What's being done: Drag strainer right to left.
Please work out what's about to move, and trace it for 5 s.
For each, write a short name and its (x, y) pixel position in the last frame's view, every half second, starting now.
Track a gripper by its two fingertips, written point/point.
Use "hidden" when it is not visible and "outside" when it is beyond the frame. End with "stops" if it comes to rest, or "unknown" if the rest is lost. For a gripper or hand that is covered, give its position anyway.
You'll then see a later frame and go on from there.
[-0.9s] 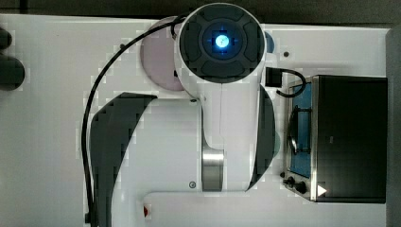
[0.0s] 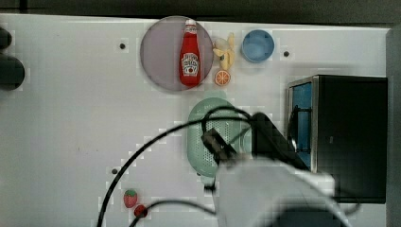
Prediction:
green oval strainer: (214, 137) (214, 137) (214, 137) (214, 137) (208, 137) (187, 139) (166, 140) (148, 138) (130, 134) (106, 132) (87, 132)
gripper: (246, 181)/(216, 142) (228, 170)/(215, 141) (213, 155)/(206, 127) (206, 148)/(201, 123) (196, 150)/(193, 125) (174, 146)/(171, 120) (149, 156)/(146, 131) (135, 152)/(133, 127) (116, 147)/(116, 123) (88, 146)/(88, 120) (70, 144)/(72, 118)

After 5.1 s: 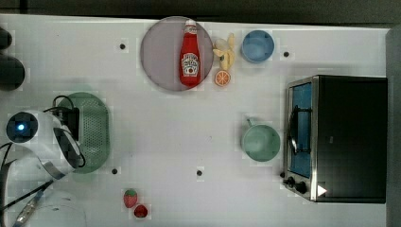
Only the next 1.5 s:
gripper: (67, 147)/(69, 121) (70, 161)/(69, 136) (77, 147)/(67, 116) (214, 122)/(192, 73)

